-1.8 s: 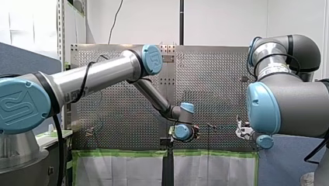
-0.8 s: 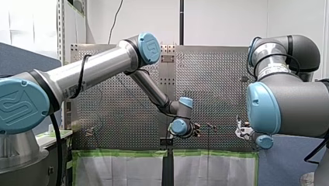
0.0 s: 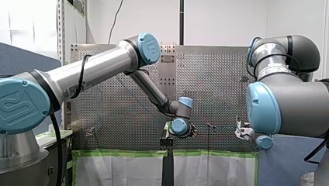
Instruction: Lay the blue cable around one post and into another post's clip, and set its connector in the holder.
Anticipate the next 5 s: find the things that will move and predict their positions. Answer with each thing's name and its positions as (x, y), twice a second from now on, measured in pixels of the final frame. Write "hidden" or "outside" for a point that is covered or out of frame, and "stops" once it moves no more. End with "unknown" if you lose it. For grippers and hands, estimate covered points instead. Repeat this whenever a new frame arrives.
robot's left gripper: (193, 131) (193, 129) (197, 130) (198, 130) (198, 130) (198, 130) (198, 130) (195, 121) (201, 113) (190, 107) (174, 102)

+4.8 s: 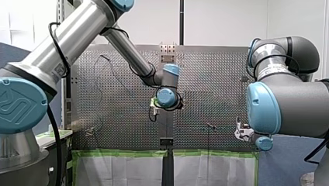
robot's left gripper: (182, 104) (167, 99) (158, 97) (143, 93) (129, 90) (121, 86) (116, 73) (104, 70) (94, 71) (90, 61) (87, 59)

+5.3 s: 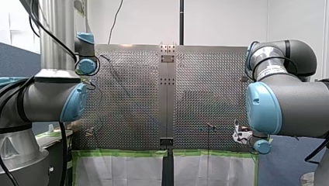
blue cable with connector: (144, 114) (144, 114) (144, 114) (144, 114) (144, 114) (146, 112) (148, 107) (151, 103) (154, 99) (157, 98) (158, 100)
robot's left gripper: (92, 60) (95, 61) (96, 70) stops
robot's right gripper: (244, 132) (244, 132) (244, 132) (244, 132) (244, 132) (245, 125) (250, 117) (248, 107) (247, 93) (250, 85) (250, 73)

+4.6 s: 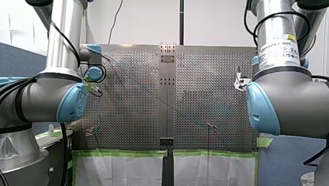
robot's right gripper: (250, 84) (250, 69) (246, 78) stops

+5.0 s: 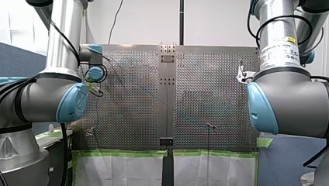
robot's left gripper: (100, 70) (100, 70) (100, 70) (100, 70) (100, 70) (100, 70) (100, 70) (100, 70) (100, 70) (101, 73) (102, 77)

